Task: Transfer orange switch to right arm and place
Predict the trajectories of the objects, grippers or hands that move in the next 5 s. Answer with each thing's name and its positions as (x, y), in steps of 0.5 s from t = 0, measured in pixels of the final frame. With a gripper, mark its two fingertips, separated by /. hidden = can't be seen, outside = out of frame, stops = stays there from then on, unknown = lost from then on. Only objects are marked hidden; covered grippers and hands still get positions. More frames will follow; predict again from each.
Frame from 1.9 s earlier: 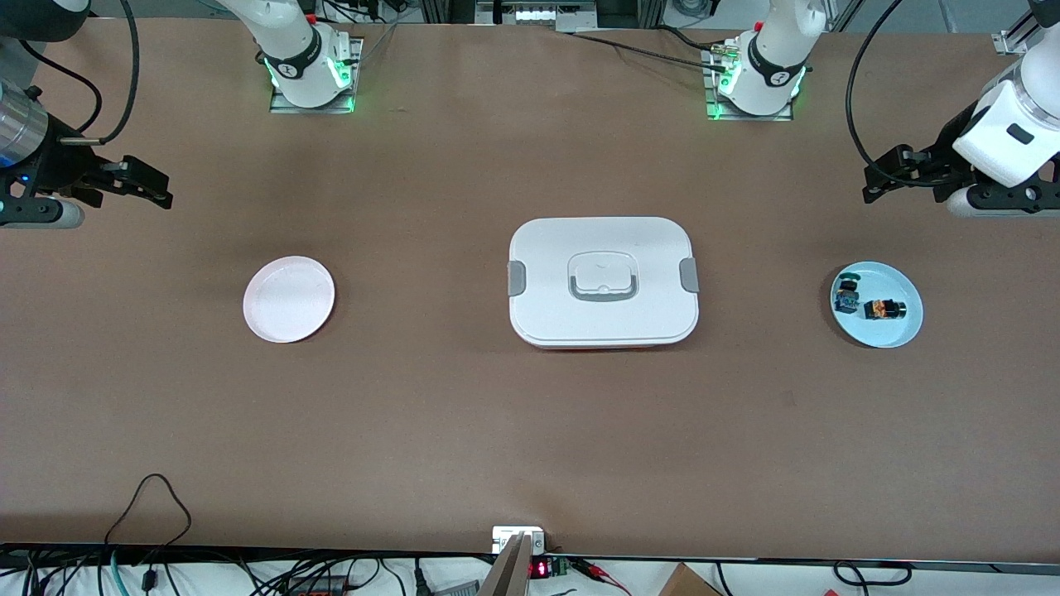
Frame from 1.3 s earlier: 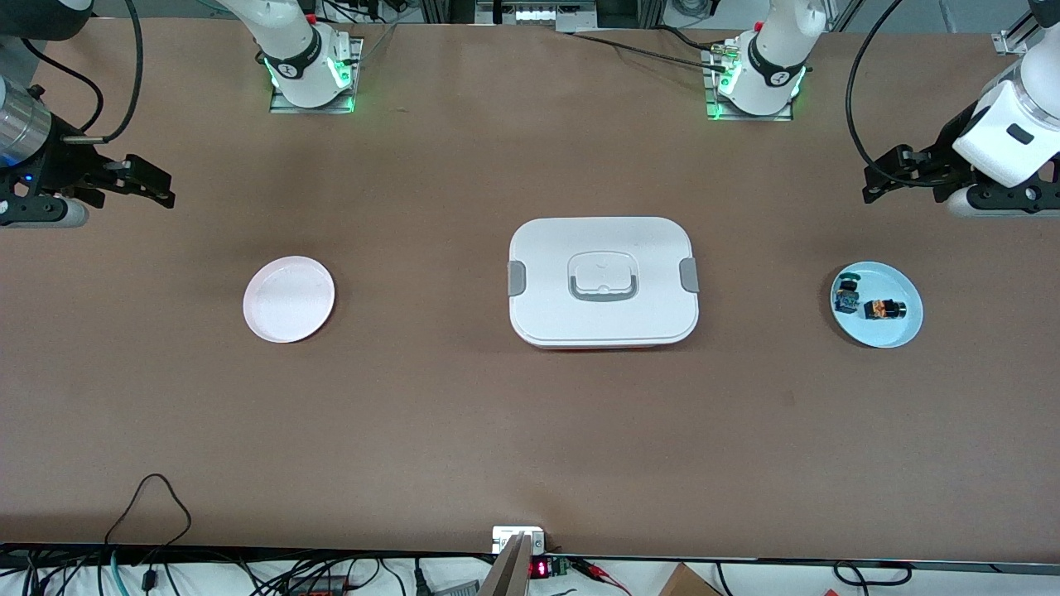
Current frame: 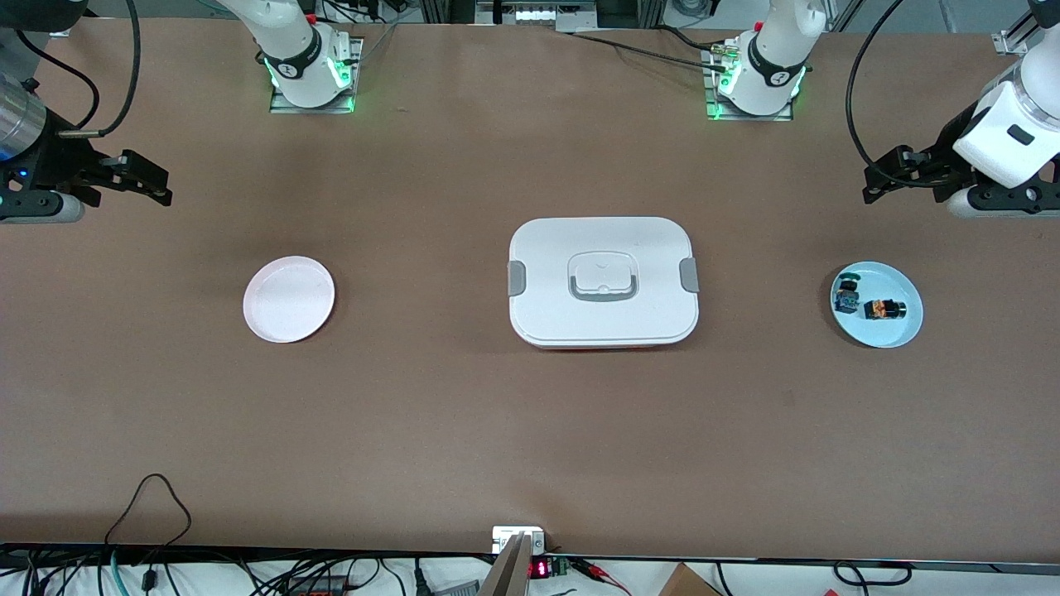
robot's left gripper: (867, 198)/(932, 197) (859, 196)/(922, 195) (874, 205)/(943, 201) (876, 236)/(945, 231) (896, 290)/(958, 289) (885, 312)/(938, 311) (884, 308)/(933, 307) (876, 305)/(921, 303) (872, 303)/(916, 302) stops

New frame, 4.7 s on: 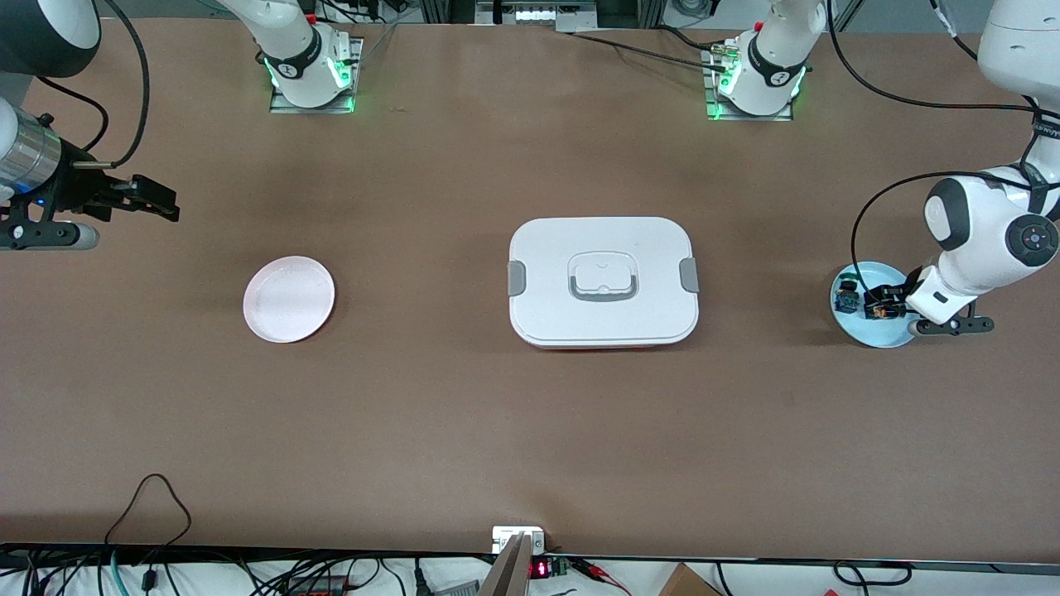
orange and black switch: (884, 310) (884, 310) (884, 310) (884, 310) (884, 310) (883, 311) (848, 296) (797, 273) (741, 251) (679, 236) (612, 242)
robot's left gripper: (870, 306)/(914, 304) (865, 306)/(908, 303) (864, 310)/(906, 308) (867, 314)/(907, 312) (871, 316)/(902, 315) (868, 318)/(900, 318) (886, 327)/(921, 336) (826, 285)/(856, 304) (726, 247)/(748, 274) (678, 223)/(687, 261) (597, 205)/(595, 257)
robot's right gripper: (112, 217)/(174, 217) (112, 217)/(174, 217) (112, 217)/(174, 217) (115, 219)/(178, 219) (124, 221)/(186, 220) (143, 223)/(200, 222) (143, 224)/(201, 222) (143, 223)/(201, 222) (158, 227)/(214, 224) (240, 228)/(281, 220) (306, 219)/(330, 208)

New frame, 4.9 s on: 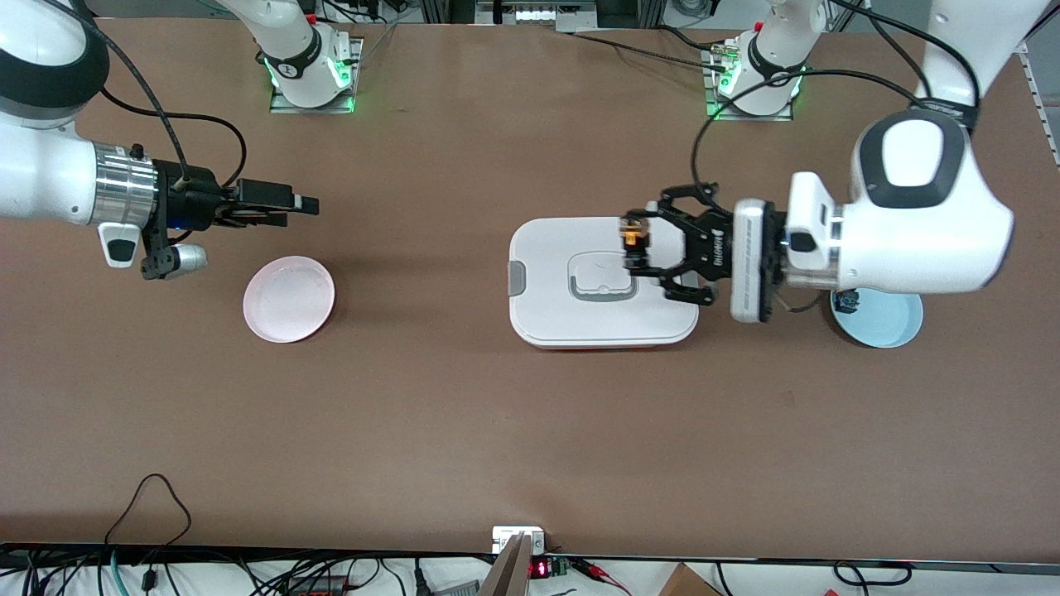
orange and black switch: (634, 242) (545, 243) (494, 241) (484, 238) (485, 238) (485, 238) (485, 238) (485, 238) (483, 237) (472, 243) (411, 247)
robot's left gripper: (624, 215)/(625, 266) (542, 216)/(541, 267) (483, 211)/(487, 263) (475, 209)/(480, 262) (476, 210)/(481, 262) (478, 212)/(483, 264) (478, 212)/(483, 263) (478, 212)/(483, 263) (482, 205)/(488, 269) (508, 192)/(507, 263) (534, 179)/(526, 247)
robot's right gripper: (289, 221)/(319, 210) (351, 214)/(357, 211) (384, 223)/(373, 223) (429, 218)/(417, 216) (463, 223)/(451, 227) (489, 232)/(476, 239) (499, 229)/(489, 236) (502, 232)/(498, 235) (502, 232)/(497, 236) (490, 240)/(485, 243) (402, 256)/(408, 256)

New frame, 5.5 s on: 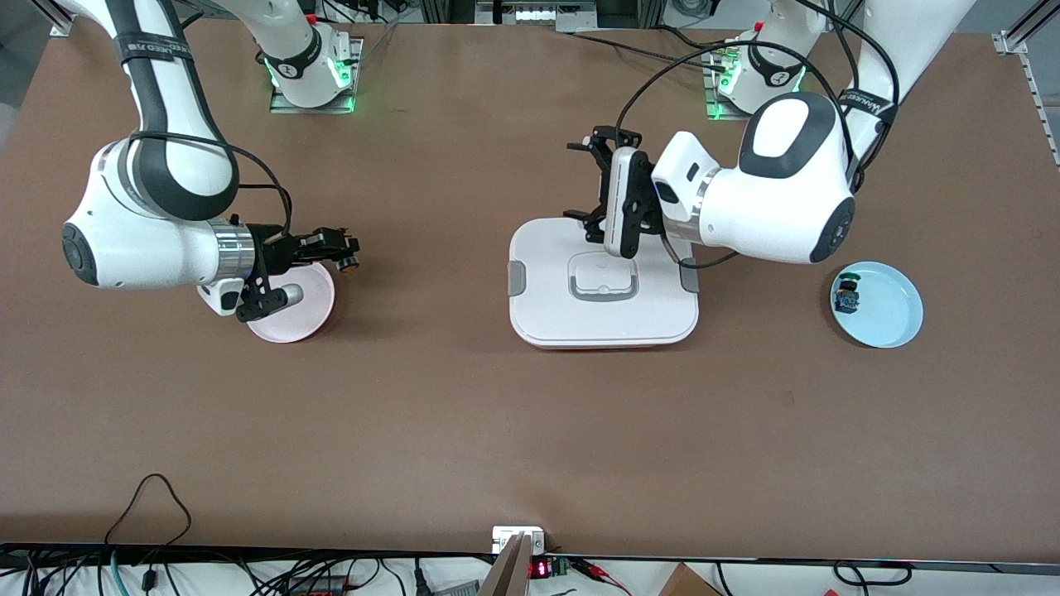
orange and black switch: (344, 250) (303, 256) (278, 266) (281, 273) (286, 280) (291, 286) stops
robot's left gripper: (570, 147)/(567, 209) (610, 168)/(637, 217) (701, 212)/(748, 248) (777, 236)/(835, 257) (823, 228)/(888, 227) (857, 230)/(923, 226) (879, 236)/(944, 228) stops
robot's right gripper: (341, 253)/(355, 247) (294, 262)/(309, 249) (268, 286)/(278, 268) (263, 291)/(270, 272) (276, 293)/(282, 275) (284, 304)/(288, 286) (288, 302)/(292, 284) (269, 310)/(280, 268) (233, 328)/(252, 280) (234, 322)/(267, 278) (222, 295)/(270, 272)

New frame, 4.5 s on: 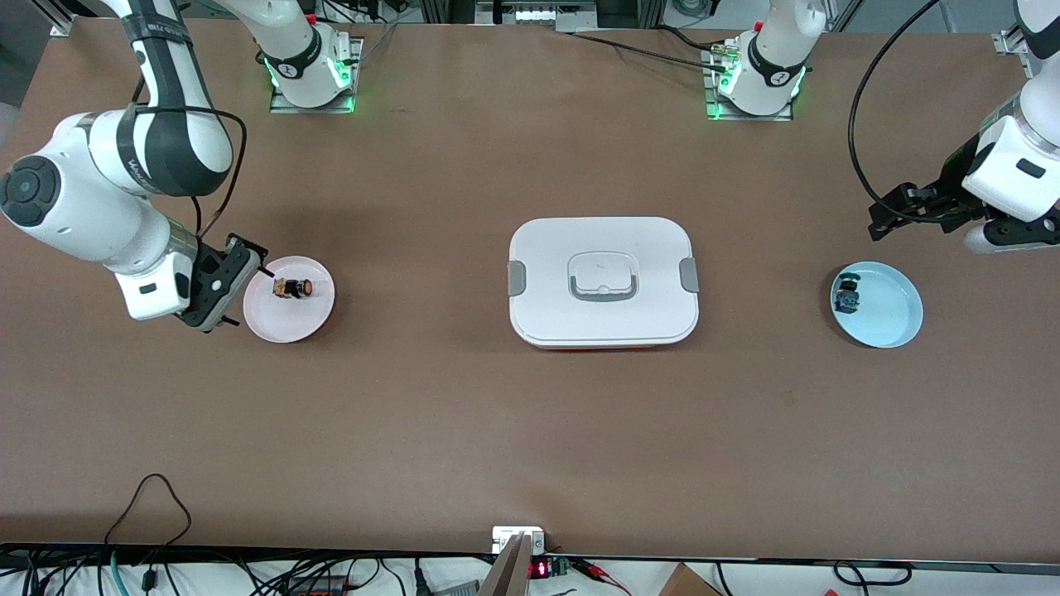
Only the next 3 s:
robot's right gripper: (234, 322)/(267, 278) (222, 295)/(270, 271) (204, 250)/(256, 248) (109, 231)/(171, 235) (96, 233)/(160, 237) (87, 219)/(150, 224) (72, 205)/(137, 211)

